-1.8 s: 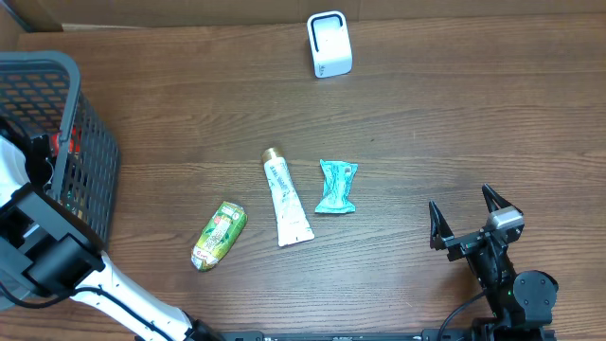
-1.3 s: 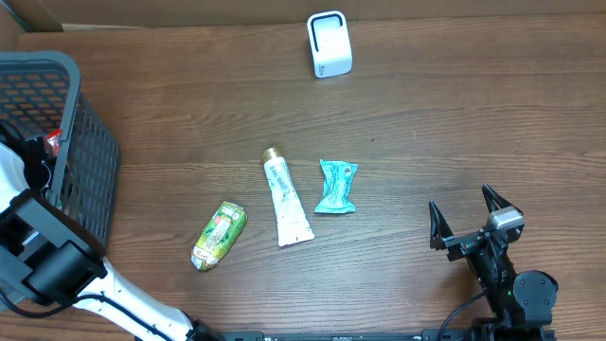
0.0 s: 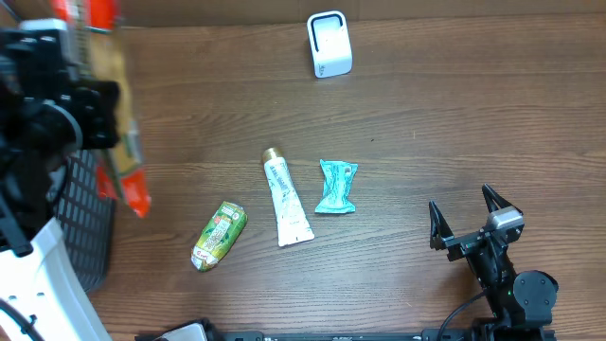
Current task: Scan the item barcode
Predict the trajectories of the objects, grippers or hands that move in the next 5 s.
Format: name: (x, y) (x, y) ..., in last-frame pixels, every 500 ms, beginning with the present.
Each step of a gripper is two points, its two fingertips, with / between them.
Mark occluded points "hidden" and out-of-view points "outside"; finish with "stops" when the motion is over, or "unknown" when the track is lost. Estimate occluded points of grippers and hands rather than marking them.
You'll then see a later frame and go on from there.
orange spaghetti packet: (112, 99) (214, 146) (257, 181) (259, 204) stops
robot's left gripper: (104, 87)/(107, 87) (221, 132)/(223, 132) (267, 178)/(268, 177) (250, 157)/(285, 146) (155, 158)/(217, 161) (101, 228)/(177, 229) (89, 190)/(164, 186) (95, 166)/(155, 156) (112, 160)/(166, 152) stops

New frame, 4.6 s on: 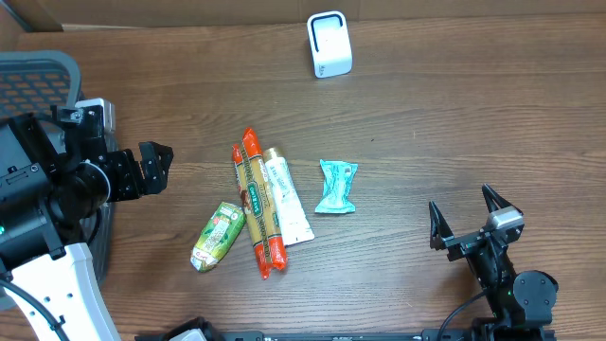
small teal packet: (336, 187) (336, 187) (336, 187) (336, 187) (336, 187) (337, 187) (338, 187) (343, 195) (354, 196) (359, 193) (360, 192)
robot's right gripper: (433, 202)/(483, 186) (433, 202)/(483, 186) (425, 207)/(469, 186) (404, 237)/(435, 211) (384, 204)/(418, 193) (321, 185)/(355, 173) (337, 184)/(358, 186) (342, 193)/(353, 194) (359, 189)/(379, 177) (333, 205)/(360, 203) (355, 212)/(381, 212)

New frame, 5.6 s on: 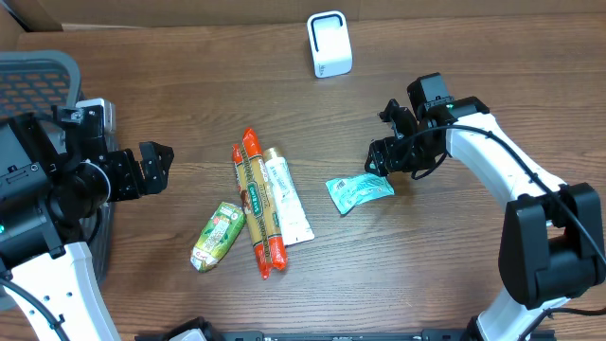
small teal packet: (360, 191) (360, 191) (360, 191) (360, 191) (359, 190) (356, 185) (366, 170) (363, 116) (361, 61) hidden (356, 13)
robot's right gripper: (368, 170)/(396, 165) (366, 178)/(393, 173) (367, 179)/(393, 174) (367, 179)/(393, 174) (362, 183)/(385, 175) (367, 185)/(368, 185) (388, 171)/(389, 171) (422, 170)/(423, 170) (395, 82)/(396, 81) outside (359, 12)/(359, 11)

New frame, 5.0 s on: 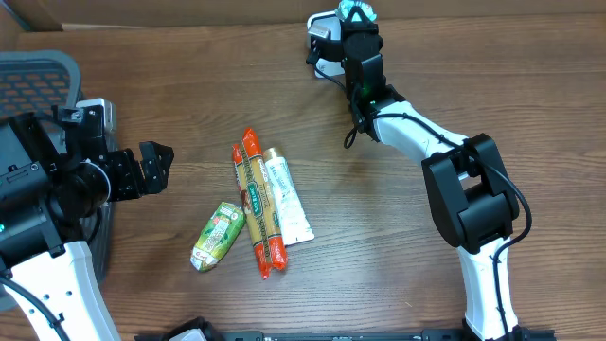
small teal packet: (356, 13) (339, 27) (345, 27) (442, 137) (479, 185) (488, 196) stops
robot's right gripper: (359, 12)/(359, 11) (341, 24)/(341, 23) (356, 34)/(357, 33) (462, 140)/(463, 140) (499, 195)/(510, 205) (475, 160)/(505, 179) (333, 175)/(364, 170) (300, 206)/(323, 201) (295, 210)/(318, 204) (292, 206)/(314, 200) (291, 209)/(291, 208)

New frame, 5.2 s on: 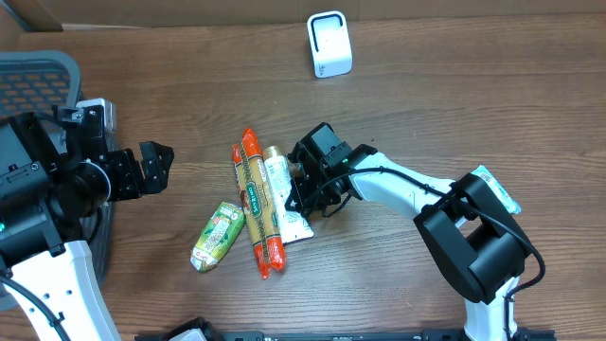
white tube with gold cap: (286, 197) (318, 182) (352, 148) (368, 140) (368, 141) (368, 141) (370, 142) (374, 130) (373, 112) (354, 99) hidden
robot's right gripper: (291, 209)/(292, 209) (317, 192)/(317, 192) (355, 164)/(355, 164) (370, 155)/(370, 155) (370, 156)/(370, 156) (370, 156)/(370, 156) (370, 158)/(370, 158) (379, 144)/(379, 144) (372, 135)/(372, 135) (363, 110)/(363, 110) (383, 23)/(384, 23)

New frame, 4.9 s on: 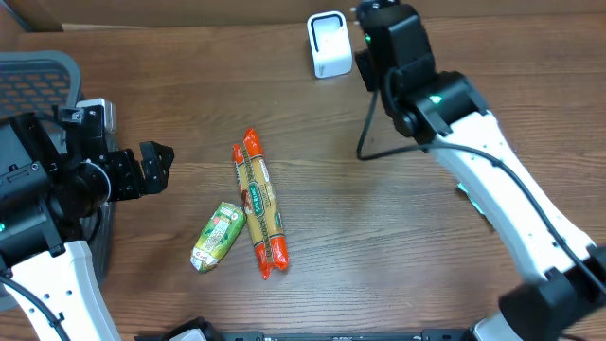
small teal packet: (489, 196) (489, 196) (489, 196) (489, 196) (489, 196) (489, 196) (492, 199) (502, 209) stops
white tube with gold cap: hidden (351, 12) (357, 15) (357, 23) (383, 51) (452, 106) (484, 160) (478, 177) stops
robot's right gripper: (388, 33)/(388, 33) (362, 13)/(362, 13) (377, 24)/(377, 24) (372, 33)/(372, 33) (387, 53)/(387, 53) (450, 129)/(450, 129) (477, 160)/(489, 169) (484, 147)/(501, 160) (466, 131)/(493, 140) (399, 163)/(429, 160) (332, 173)/(363, 163)

